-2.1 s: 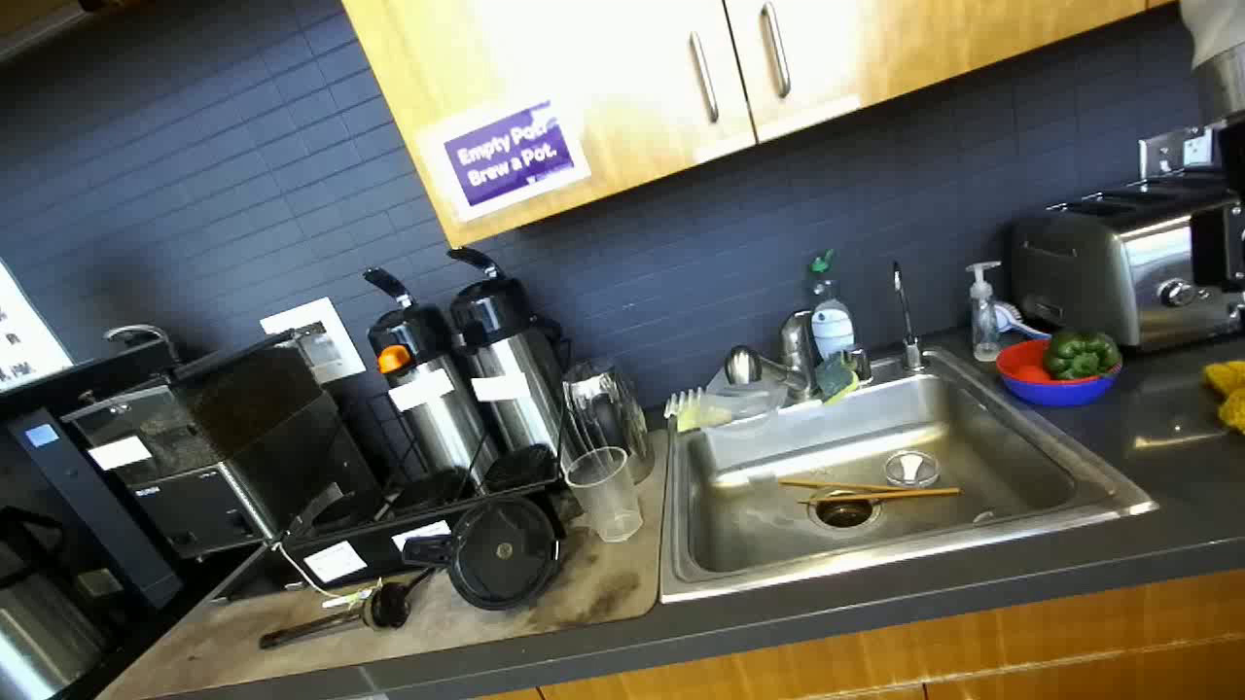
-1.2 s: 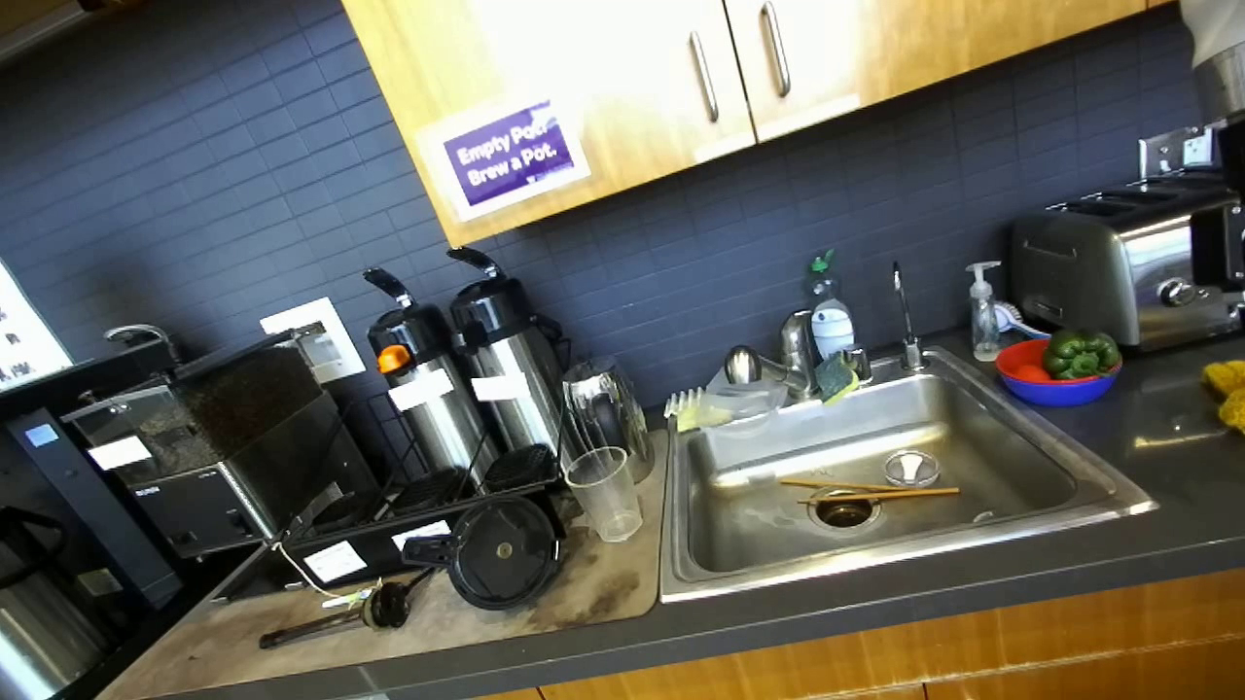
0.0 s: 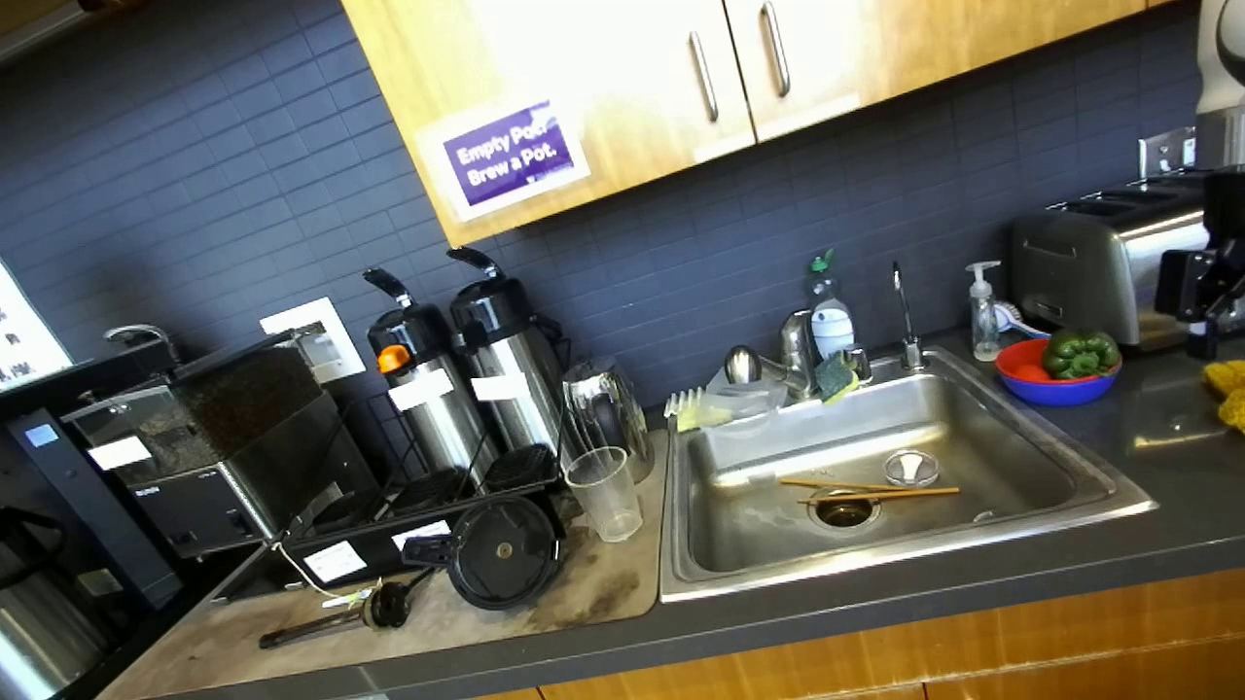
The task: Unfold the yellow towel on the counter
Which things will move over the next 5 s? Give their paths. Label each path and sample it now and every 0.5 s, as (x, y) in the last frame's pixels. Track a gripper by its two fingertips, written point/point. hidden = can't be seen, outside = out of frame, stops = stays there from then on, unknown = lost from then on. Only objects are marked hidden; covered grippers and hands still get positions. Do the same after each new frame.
black robot gripper: (1202, 356)/(1243, 346) (1213, 363)/(1243, 359) (1213, 367)/(1243, 363) (1210, 374)/(1243, 369) (1211, 385)/(1243, 379) (1224, 395)/(1243, 389) (1237, 406)/(1243, 401) outside outside outside outside

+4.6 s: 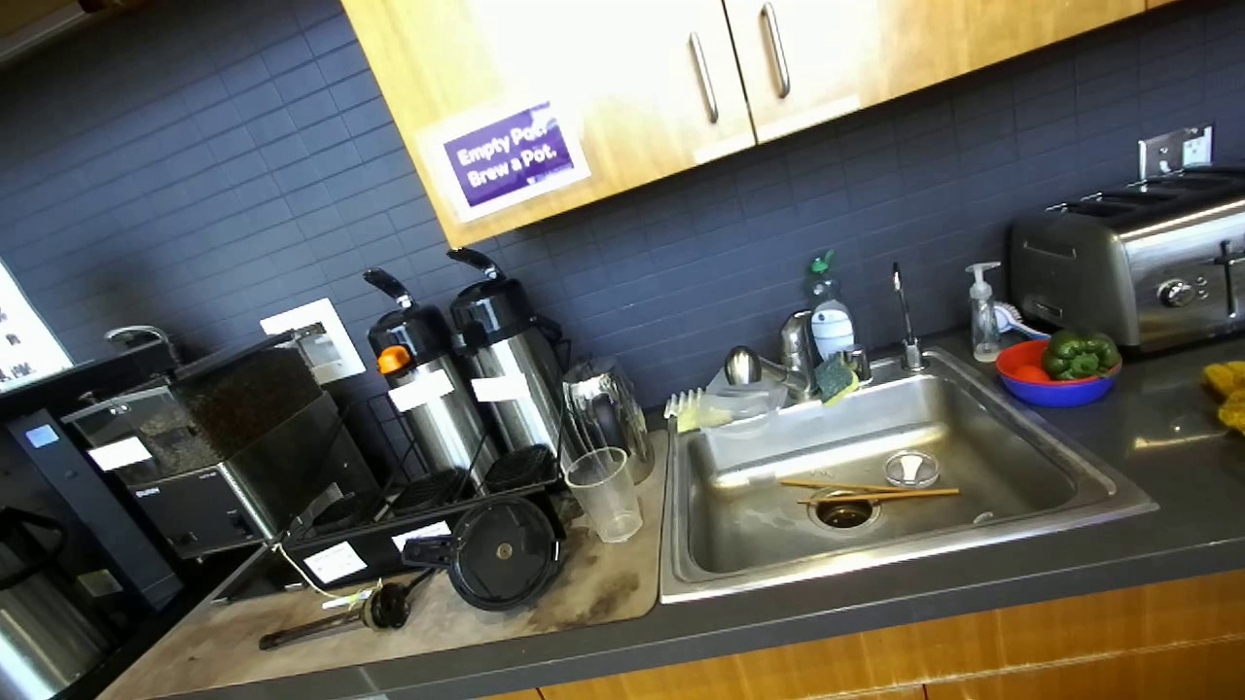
yellow towel: (1237, 395) (1238, 392) (1239, 391) (1239, 390) (1236, 384) (1232, 372) (1227, 360) (1225, 361) (1223, 369) stops

